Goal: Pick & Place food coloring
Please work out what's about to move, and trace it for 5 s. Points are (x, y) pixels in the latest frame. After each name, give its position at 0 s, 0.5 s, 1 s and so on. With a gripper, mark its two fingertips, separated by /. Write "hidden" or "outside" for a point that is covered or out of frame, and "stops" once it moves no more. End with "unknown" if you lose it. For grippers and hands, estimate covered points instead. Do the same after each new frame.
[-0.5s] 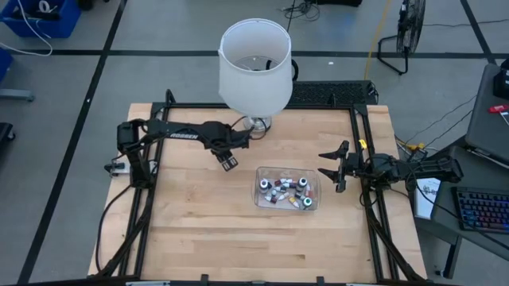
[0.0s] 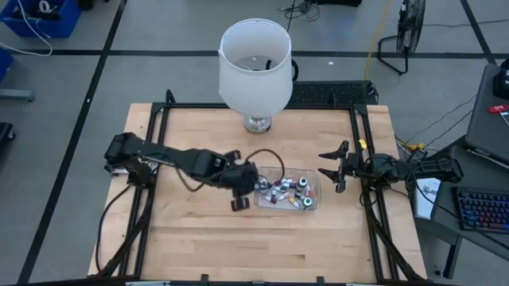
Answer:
robot's left gripper: (246, 175)/(247, 182) (268, 175)/(268, 183) (261, 188)/(260, 195) (262, 194)/(261, 200) (262, 190)/(263, 208) (215, 129)/(219, 155) (202, 141)/(204, 163) (205, 148)/(206, 167) (200, 145)/(204, 162) stops

